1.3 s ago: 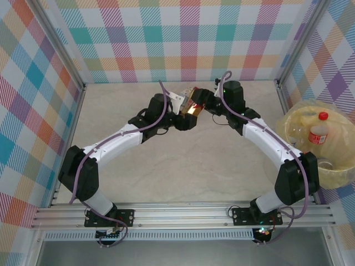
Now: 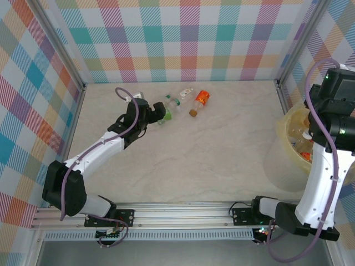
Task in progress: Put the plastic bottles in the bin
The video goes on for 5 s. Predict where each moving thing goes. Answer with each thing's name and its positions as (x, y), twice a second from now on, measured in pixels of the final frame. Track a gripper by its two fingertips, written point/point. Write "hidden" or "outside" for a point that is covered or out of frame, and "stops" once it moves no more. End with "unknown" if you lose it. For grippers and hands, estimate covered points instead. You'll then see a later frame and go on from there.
bottle with lime green label: (163, 115) (163, 115) (163, 115) (163, 115) (163, 115) (165, 114) (170, 112) (172, 111) (178, 109) (186, 105) (193, 105)
robot's left gripper: (141, 113)/(159, 106) (136, 119)/(153, 110) (135, 122)/(152, 113) (143, 115)/(160, 109) (149, 113)/(165, 111) (153, 117)/(168, 115) (159, 123)/(175, 124) (158, 120)/(173, 125) (163, 123)/(172, 126) (174, 118)/(184, 121) (184, 116)/(192, 120)
robot's right gripper: (323, 92)/(344, 100) (319, 115)/(339, 121) (308, 115)/(337, 124) (273, 99)/(299, 108) (247, 94)/(266, 100) (245, 93)/(264, 98) (241, 92)/(259, 97) (240, 92)/(258, 97) (235, 93)/(252, 98) (209, 98)/(221, 108) (192, 99)/(202, 109)

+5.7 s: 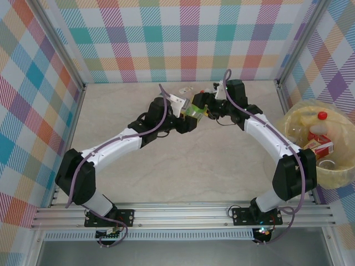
bottle with lime green label: (197, 106) (208, 100) (218, 93) hidden hidden hidden hidden (310, 134) (310, 134) hidden (313, 135)
robot's left gripper: (190, 116)/(197, 120) (189, 115)/(203, 122) (179, 112)/(194, 118) (148, 115)/(168, 113) (128, 126)/(147, 118) (127, 124)/(145, 114) (127, 123)/(145, 113) (126, 123)/(145, 114) (127, 121)/(145, 112) (126, 115)/(145, 107) (136, 98)/(154, 99)
robot's right gripper: (191, 102)/(198, 109) (196, 102)/(203, 106) (209, 90)/(218, 93) (241, 77)/(255, 78) (287, 76)/(304, 79) (329, 102)/(348, 108) (316, 112)/(333, 117) (309, 112)/(338, 121) (295, 101)/(321, 113) (252, 87)/(272, 96) (232, 87)/(251, 94)

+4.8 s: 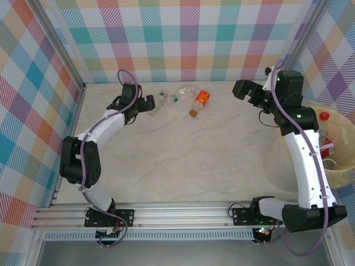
clear bottle with green cap: (156, 104) (156, 104) (156, 104) (154, 103) (152, 102) (160, 102) (177, 101) (190, 105) (196, 107) (197, 107) (220, 101)
robot's left gripper: (130, 104)/(149, 101) (142, 101)/(159, 106) (146, 102)/(159, 107) (147, 107)/(156, 110) (143, 109)/(153, 112) (153, 110)/(163, 112) (169, 109)/(179, 114) (181, 112)/(191, 117) (187, 114)/(196, 120) (189, 114)/(197, 120) (185, 108)/(201, 118)
robot's right gripper: (236, 86)/(255, 93) (234, 86)/(254, 93) (236, 87)/(256, 93) (232, 90)/(251, 96) (223, 92)/(240, 98) (217, 90)/(232, 99) (209, 89)/(223, 98) (195, 93)/(206, 100) (191, 93)/(199, 98) (197, 91)/(202, 95) (222, 82)/(229, 84)

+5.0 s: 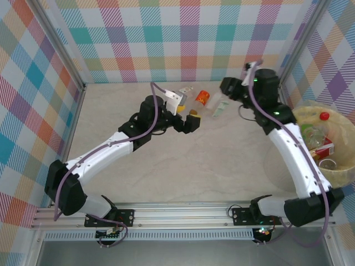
bottle with lime green label: (313, 135) (313, 135) hidden hidden hidden hidden hidden hidden hidden hidden (306, 131)
clear bottle with green cap: (220, 101) (294, 108) (300, 120) (302, 131) (299, 136) (300, 140) hidden hidden hidden hidden (305, 142)
robot's left gripper: (185, 107)/(200, 118) (181, 103)/(197, 112) (179, 104)/(196, 112) (179, 104)/(196, 111) (179, 106)/(196, 112) (179, 106)/(197, 111) (174, 105)/(193, 108) (156, 106)/(175, 103) (143, 116)/(161, 109) (134, 120)/(152, 111) (133, 121)/(151, 112)
robot's right gripper: (223, 81)/(230, 83) (305, 77)/(318, 81) (324, 94)/(338, 97) (309, 103)/(321, 105) (299, 112)/(321, 117) (308, 119)/(337, 126) (310, 113)/(340, 121) (240, 87)/(265, 90) (206, 81)/(224, 89) (199, 84)/(215, 91) (196, 91)/(210, 99)

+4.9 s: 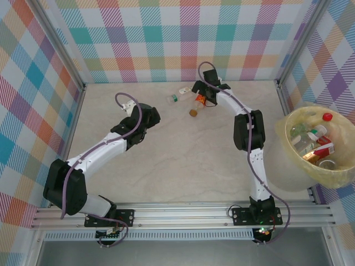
orange labelled bottle: (200, 103) (202, 103) (207, 105) (218, 93) (255, 88) (300, 95) hidden (334, 161) stops
robot's left gripper: (133, 121)/(151, 112) (132, 122)/(150, 113) (136, 123)/(155, 115) (142, 120)/(160, 113) (147, 116)/(165, 110) (151, 114)/(168, 107) (152, 112)/(169, 105) (152, 113)/(169, 105) (157, 114)/(173, 107) (159, 106)/(176, 103) (161, 97)/(178, 99)
robot's right gripper: (197, 89)/(211, 97) (196, 97)/(207, 102) (202, 104)/(211, 108) (209, 84)/(219, 85) (243, 79)/(256, 80) (318, 97)/(335, 104) (339, 129)/outside (334, 131)/outside (294, 105)/(321, 117) (257, 89)/(281, 96) (238, 87)/(261, 90)

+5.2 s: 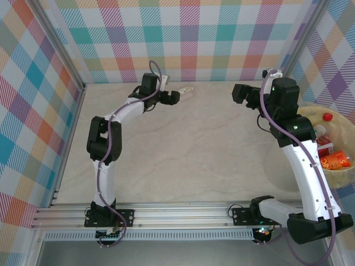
clear bottle with white label and green neck band: (181, 95) (181, 95) (181, 95) (182, 96) (179, 100) (186, 100) (191, 102) (195, 104) (197, 105) (207, 103) (239, 112)
robot's left gripper: (162, 92)/(177, 95) (169, 89)/(182, 98) (171, 95)/(180, 105) (173, 101)/(177, 105) (167, 108)/(173, 112) (180, 113)/(186, 116) (183, 115)/(190, 118) (189, 117)/(195, 121) (189, 118)/(196, 122) (171, 109)/(190, 118) (129, 112)/(151, 107)
robot's right gripper: (238, 86)/(261, 90) (239, 86)/(262, 90) (237, 86)/(260, 90) (235, 87)/(257, 90) (221, 91)/(239, 97) (212, 88)/(225, 97) (205, 87)/(215, 97) (195, 91)/(205, 100) (197, 93)/(203, 99) (207, 89)/(215, 93) (241, 72)/(254, 75)

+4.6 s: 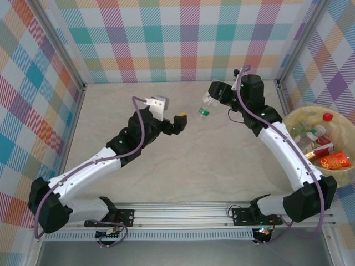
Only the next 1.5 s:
clear bottle with white label and green neck band: (210, 102) (246, 114) (283, 126) (320, 138)
robot's left gripper: (163, 107)/(183, 113) (125, 114)/(146, 109) (120, 119)/(139, 110) (124, 115)/(143, 105)
robot's right gripper: (211, 86)/(220, 90) (253, 69)/(266, 72) (308, 84)/(325, 91) (332, 116)/(350, 124)

